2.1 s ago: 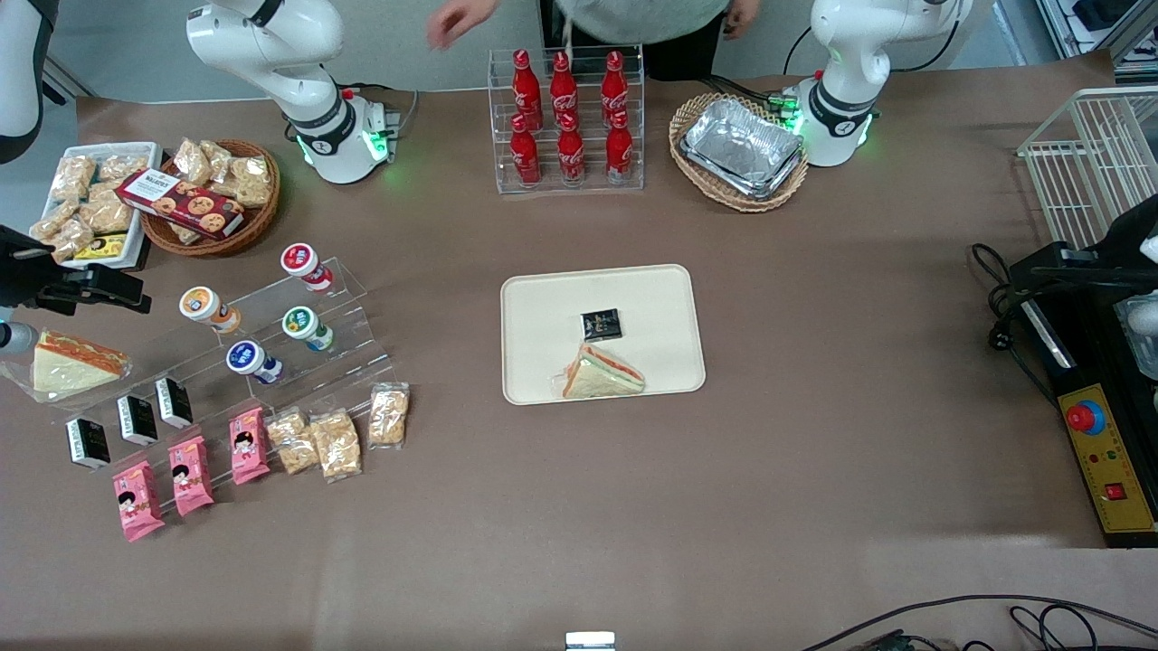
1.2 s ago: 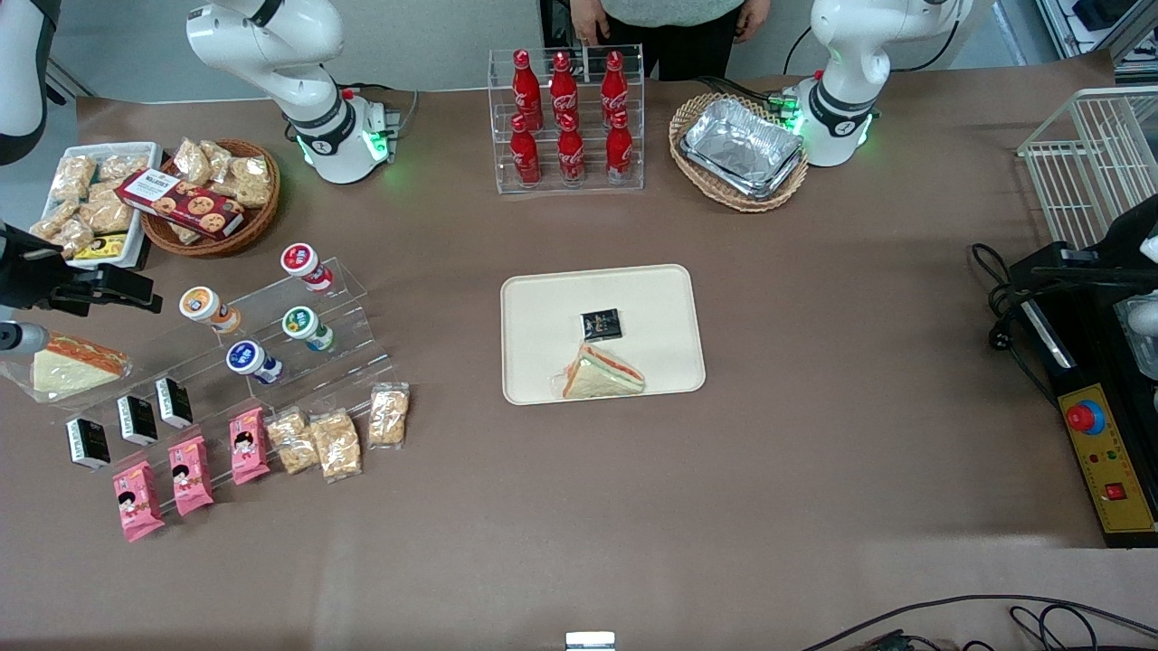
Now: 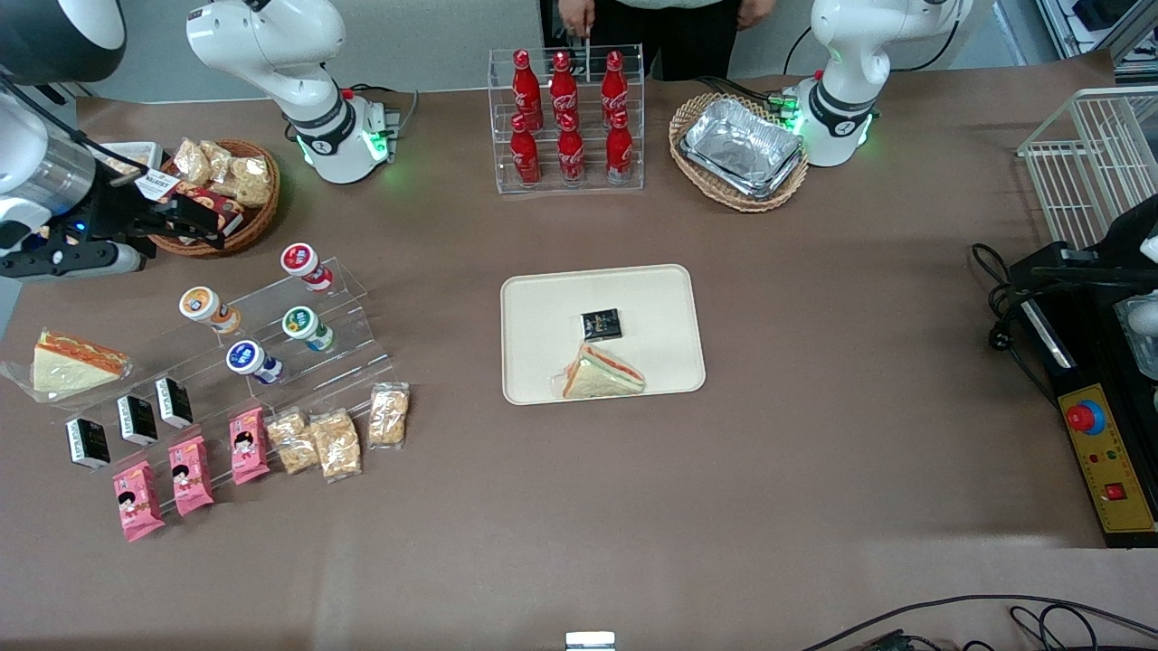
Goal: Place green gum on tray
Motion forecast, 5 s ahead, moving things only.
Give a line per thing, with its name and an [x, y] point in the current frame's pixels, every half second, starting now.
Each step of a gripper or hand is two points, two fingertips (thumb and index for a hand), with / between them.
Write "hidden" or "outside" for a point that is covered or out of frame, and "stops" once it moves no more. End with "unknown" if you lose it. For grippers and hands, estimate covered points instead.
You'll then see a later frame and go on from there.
green-lidded gum bottle: [308, 327] [308, 327] [308, 327] [308, 327] [308, 327] [308, 327] [308, 327] [308, 327] [308, 328] [292, 314] [253, 277]
human hand on the left: [590, 25]/[583, 38] [590, 30]/[581, 45] [604, 22]/[599, 34] [604, 20]/[597, 31] [604, 19]/[596, 29] [604, 12]/[595, 21] [608, 17]/[599, 26] [581, 14]/[568, 22] [536, 25]/[517, 31] [519, 27]/[507, 38] outside
gripper: [158, 251]/[220, 242] [201, 286]/[258, 280] [237, 309]/[289, 303] [252, 323]/[302, 319] [264, 331]/[314, 326] [269, 332]/[318, 327] [273, 331]/[321, 326] [278, 332]/[322, 328] [289, 332]/[319, 329] [277, 323]/[308, 320] [217, 275]/[253, 269]

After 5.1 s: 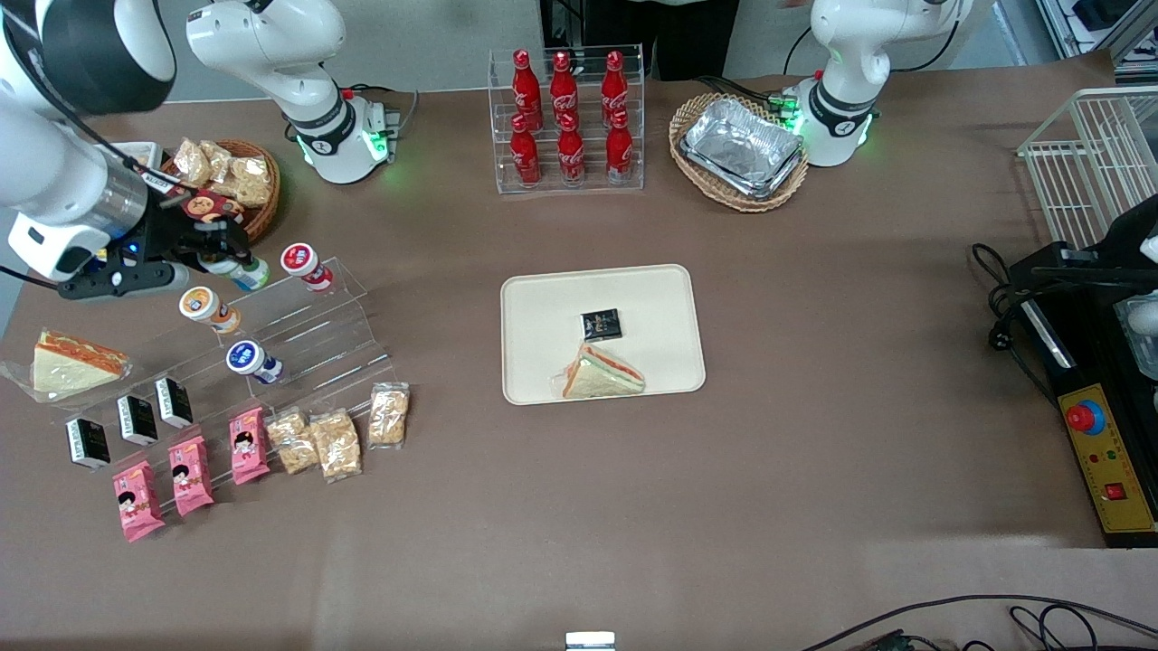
green-lidded gum bottle: [242, 268] [327, 235] [435, 247] [511, 285] [519, 299] [524, 295] stops
human hand on the left: outside outside outside [536, 22]/[523, 29] outside [519, 17]/[492, 17] [524, 8]/[497, 8] [480, 14]/[452, 12] [475, 18]/[446, 15] [512, 18]/[485, 18] [513, 16]/[489, 15]
gripper: [210, 265]/[248, 259] [285, 228]/[326, 224] [426, 227]/[464, 228] [492, 278]/[524, 279] [500, 295]/[529, 296] [507, 292]/[535, 292] [511, 296]/[538, 297] [514, 298]/[542, 298] [507, 298]/[547, 299] [497, 293]/[542, 295] [368, 253]/[427, 252]

